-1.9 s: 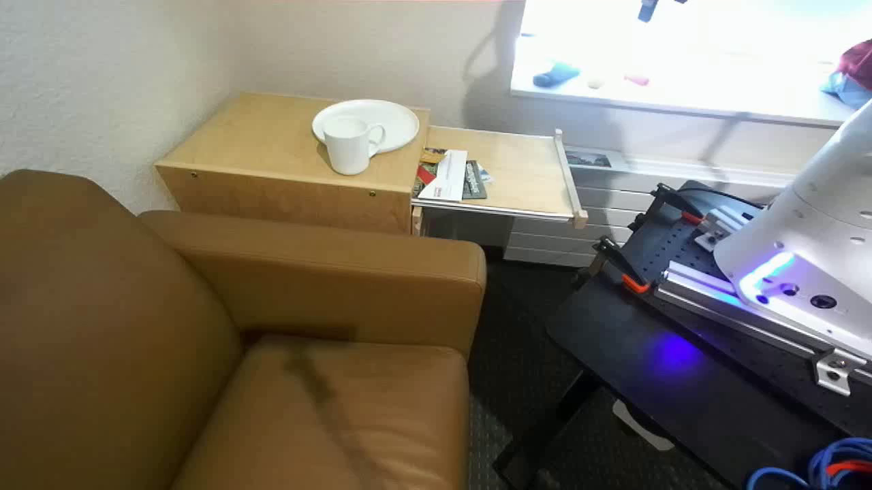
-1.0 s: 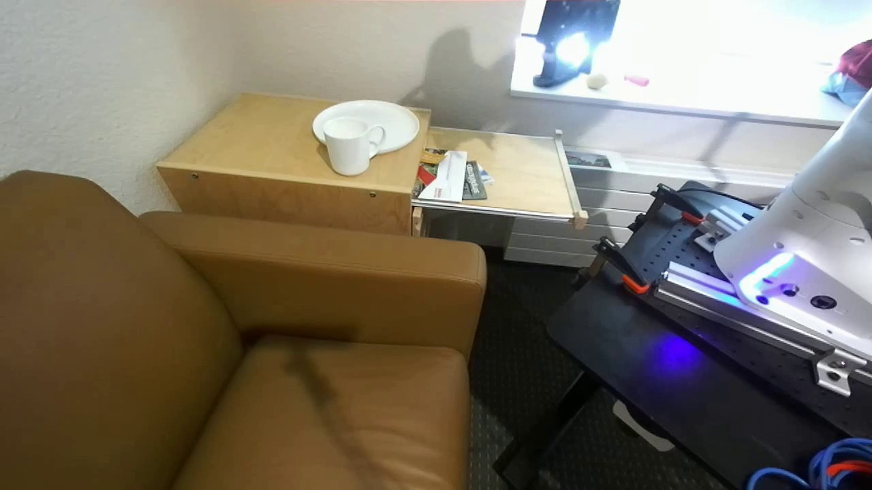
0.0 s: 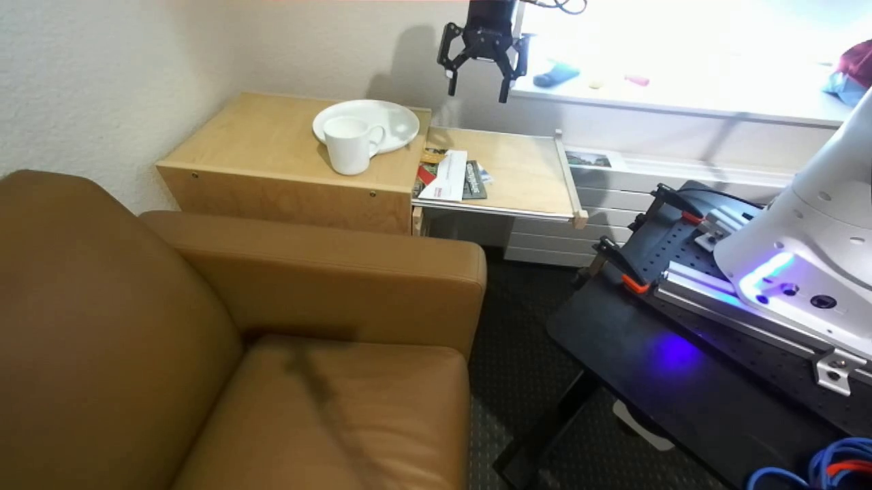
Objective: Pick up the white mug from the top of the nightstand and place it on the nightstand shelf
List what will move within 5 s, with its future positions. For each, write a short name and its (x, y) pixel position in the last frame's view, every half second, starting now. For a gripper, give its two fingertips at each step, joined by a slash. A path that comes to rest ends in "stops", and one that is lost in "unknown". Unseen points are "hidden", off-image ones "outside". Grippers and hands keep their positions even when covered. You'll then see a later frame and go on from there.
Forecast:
gripper: (499, 101)/(452, 95) (486, 109)/(441, 101) (465, 107)/(424, 93) (456, 108)/(418, 92) (424, 121)/(395, 104) (413, 117)/(387, 98) (400, 127)/(377, 107) (401, 137)/(378, 118) (402, 148)/(379, 130) (399, 147)/(376, 129) (392, 147)/(378, 136)

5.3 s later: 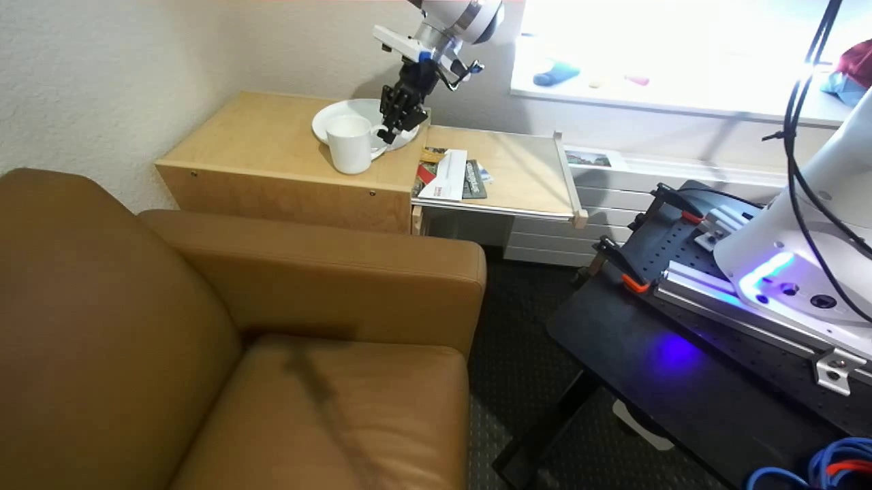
white mug: (352, 144) (364, 141) (377, 137) (407, 135) (452, 119) (480, 118) (495, 134) (499, 140) stops
gripper: (388, 144)/(381, 138) (388, 141)/(384, 137) (396, 128)/(391, 125) (430, 115)/(424, 114) (479, 100)/(472, 99) (515, 115)/(509, 112) (525, 130)/(519, 126) (544, 147)/(539, 144) (536, 141)/(531, 138) (530, 143)/(525, 140) (529, 151)/(524, 148)

